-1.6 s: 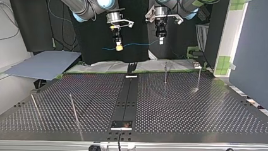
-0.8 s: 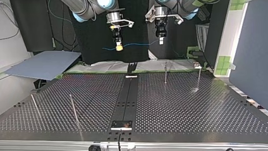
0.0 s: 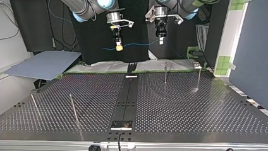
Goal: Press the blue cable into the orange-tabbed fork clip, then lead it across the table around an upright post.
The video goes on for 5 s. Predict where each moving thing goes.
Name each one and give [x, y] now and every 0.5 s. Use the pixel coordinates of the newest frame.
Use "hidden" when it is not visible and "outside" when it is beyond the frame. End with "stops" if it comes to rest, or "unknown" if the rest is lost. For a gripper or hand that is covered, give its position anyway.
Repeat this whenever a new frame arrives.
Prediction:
blue cable: [144, 45] [144, 45] [144, 45] [144, 45] [144, 45] [145, 45] [146, 44] [147, 41] [148, 40] [149, 40] [150, 43]
robot's left gripper: [161, 44] [161, 44] [161, 44] [161, 44] [161, 44] [161, 44] [161, 44] [162, 43] [163, 36] [161, 39] [166, 44]
robot's right gripper: [120, 48] [120, 48] [120, 48] [120, 48] [120, 48] [120, 48] [123, 45] [123, 45] [123, 45] [125, 43] [129, 49]

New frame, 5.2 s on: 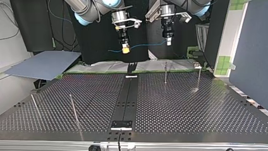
blue cable: [150, 45] [151, 46] [151, 48] [151, 50] [151, 53] [151, 60] [152, 60] [152, 61] [152, 61] [152, 62] [151, 64]
robot's left gripper: [169, 45] [172, 46] [174, 46] [175, 51] [173, 52] [172, 59] [174, 61] [176, 63] [175, 65] [176, 67] [177, 70]
robot's right gripper: [127, 50] [128, 49] [128, 50] [126, 52] [125, 56] [126, 59] [126, 59] [126, 60] [126, 61] [125, 62] [122, 64]

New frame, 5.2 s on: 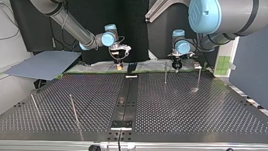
robot's left gripper: [177, 72] [177, 73] [179, 71] [177, 66] [173, 62] [170, 56] [169, 59] [168, 58] [167, 58] [166, 58] [167, 61]

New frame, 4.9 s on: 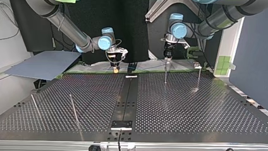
blue cable: [149, 68] [149, 68] [149, 68] [148, 68] [148, 68] [149, 68] [149, 70] [149, 71] [149, 70] [148, 70] [146, 73]
robot's left gripper: [167, 61] [167, 61] [160, 60] [153, 64] [155, 65] [155, 68] [155, 71] [155, 73] [156, 72] [153, 71] [150, 74]

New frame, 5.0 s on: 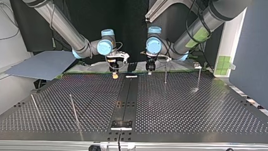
blue cable: [146, 73] [142, 75] [139, 86] [135, 96] [132, 104] [127, 109] [120, 108] [112, 107] [107, 105] [102, 103] [99, 101]
robot's left gripper: [150, 74] [148, 78] [149, 87] [150, 99] [147, 107] [141, 115] [129, 113] [114, 110] [105, 117] [95, 112] [91, 110]
robot's right gripper: [116, 75] [113, 79] [107, 89] [97, 97] [89, 100] [77, 103] [63, 106] [50, 107] [38, 108] [32, 109] [29, 108]

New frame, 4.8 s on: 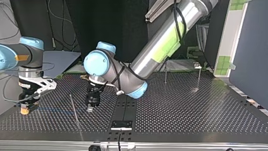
blue cable: [98, 102] [100, 98] [103, 95] [103, 95] [103, 95] [104, 95] [104, 96] [104, 97] [104, 96] stops
robot's left gripper: [90, 111] [93, 107] [96, 99] [98, 99] [101, 98] [103, 98] [106, 99] [107, 99] [107, 99] [107, 99] [109, 96]
robot's right gripper: [29, 109] [33, 107] [46, 98] [58, 89] [68, 78] [71, 74] [70, 68] [67, 64] [64, 62] [64, 59] [65, 59]

